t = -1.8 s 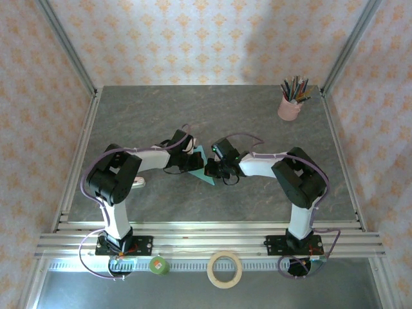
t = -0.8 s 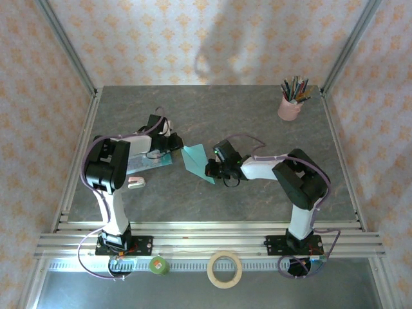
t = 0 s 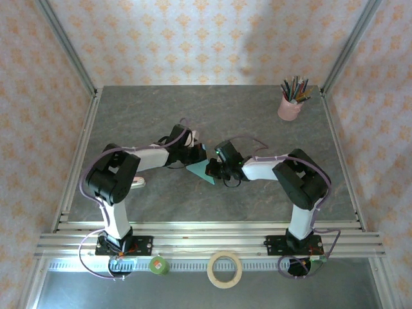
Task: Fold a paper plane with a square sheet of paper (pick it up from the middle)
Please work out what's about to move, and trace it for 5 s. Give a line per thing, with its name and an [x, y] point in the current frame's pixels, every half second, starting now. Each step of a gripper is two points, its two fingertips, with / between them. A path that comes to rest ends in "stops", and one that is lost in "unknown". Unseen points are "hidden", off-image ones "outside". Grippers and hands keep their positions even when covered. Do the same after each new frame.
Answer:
light blue folded paper: [198, 161] [198, 161] [198, 161] [198, 161] [198, 160] [198, 160] [198, 157] [199, 145] [200, 139] [201, 138] [202, 136]
robot's left gripper: [206, 157]/[206, 157] [200, 157]/[201, 156] [186, 143]/[187, 143] [175, 132]/[179, 130] [156, 139]/[171, 130] [159, 139]/[175, 130] [163, 140]/[178, 131] [186, 141]/[195, 135] [200, 142]/[204, 139] stops
robot's right gripper: [208, 173]/[208, 173] [208, 174]/[208, 174] [209, 174]/[209, 174] [205, 169]/[208, 170] [210, 152]/[216, 155] [204, 154]/[208, 155] [204, 153]/[204, 153] [209, 137]/[209, 137] [207, 132]/[207, 132] stops

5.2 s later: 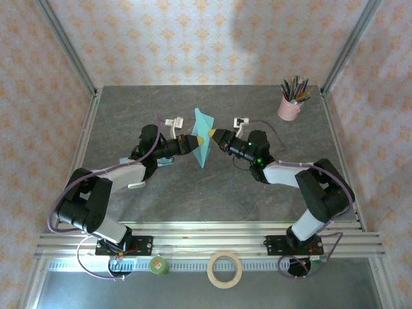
light blue folded paper: [203, 136] [200, 134] [185, 133] [189, 138] [197, 144] [201, 149] [204, 151] [206, 154] stops
robot's left gripper: [202, 141]/[203, 140] [200, 138]/[201, 138] [191, 135]/[192, 136] [192, 144]/[193, 145] [195, 152]/[196, 153] [197, 153]/[201, 156] [210, 157]/[219, 160] [192, 153]/[202, 152] [193, 157]/[202, 154] [193, 158]/[201, 155] [195, 160]/[201, 156]
robot's right gripper: [209, 133]/[210, 134] [224, 127]/[229, 132] [243, 132]/[252, 138] [256, 134]/[264, 141] [260, 136]/[268, 144] [257, 139]/[265, 147] [256, 138]/[266, 147] [256, 135]/[270, 148] [252, 137]/[267, 149] [241, 140]/[253, 150] [221, 159]/[228, 167]

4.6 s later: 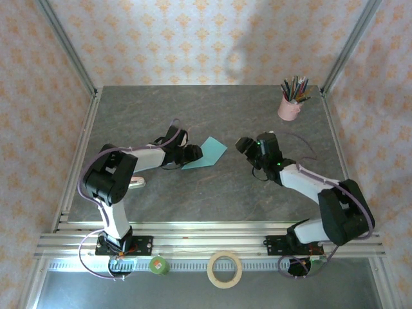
light blue folded paper: [207, 154] [208, 154] [208, 154] [208, 154] [208, 154] [207, 154] [206, 154] [206, 154] [211, 151] [221, 150] [228, 152]
robot's left gripper: [193, 159]/[201, 155] [195, 160]/[201, 156] [195, 160]/[201, 156] [195, 160]/[201, 156] [195, 160]/[201, 156] [195, 160]/[201, 156] [193, 160]/[199, 155] [194, 160]/[199, 155] [194, 160]/[200, 154] [197, 149]/[210, 147] [212, 153]/[224, 162]
robot's right gripper: [239, 144]/[249, 154] [219, 161]/[224, 167] [215, 162]/[218, 167] [214, 162]/[216, 166] [214, 162]/[215, 164] [214, 161]/[216, 165] [214, 161]/[216, 165] [211, 160]/[213, 163] [212, 159]/[213, 159] [230, 154]/[230, 154] [233, 159]/[233, 159]

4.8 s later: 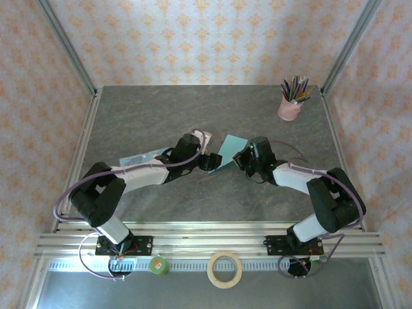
light blue folded paper: [228, 151] [227, 152] [227, 153] [227, 153] [226, 155] [224, 156] [224, 155] stops
robot's left gripper: [206, 151]/[220, 157] [218, 162]/[226, 172] [217, 161]/[224, 169] [218, 163]/[223, 168] [220, 165]/[222, 167] [219, 170]/[220, 171] [217, 159]/[217, 159] [218, 165]/[219, 165] [218, 166]/[218, 166] [215, 163]/[216, 163] [215, 162]/[215, 162]
robot's right gripper: [234, 159]/[234, 159] [233, 158]/[233, 158] [234, 158]/[234, 158] [233, 158]/[233, 158] [232, 156]/[234, 160] [240, 150]/[244, 158] [239, 152]/[247, 162] [230, 156]/[242, 164] [226, 154]/[238, 160] [221, 153]/[234, 158] [221, 153]/[233, 158]

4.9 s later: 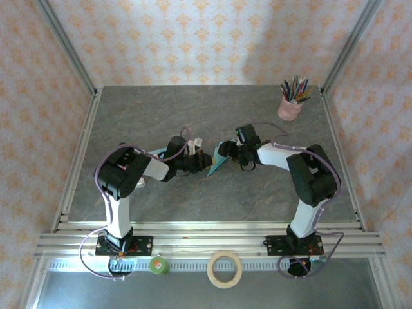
robot's left gripper: [215, 162]/[215, 162] [212, 167]/[214, 165] [206, 166]/[212, 164] stops

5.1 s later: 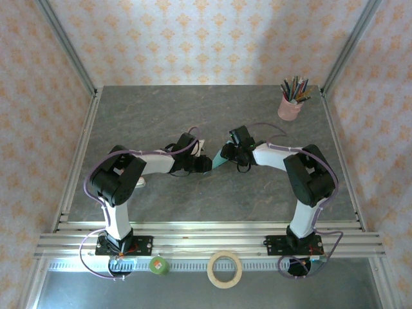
robot's left gripper: [208, 167]/[211, 167] [208, 167]/[211, 167] [208, 167]/[211, 167] [208, 168]/[211, 167] [208, 168]/[211, 168] [208, 168]/[210, 168] [208, 168]/[210, 168] [203, 164]/[210, 164] [213, 163]/[214, 163] [217, 165]/[218, 165] [217, 166]/[217, 166]
robot's right gripper: [225, 154]/[234, 158] [224, 151]/[231, 154] [217, 154]/[222, 156] stops

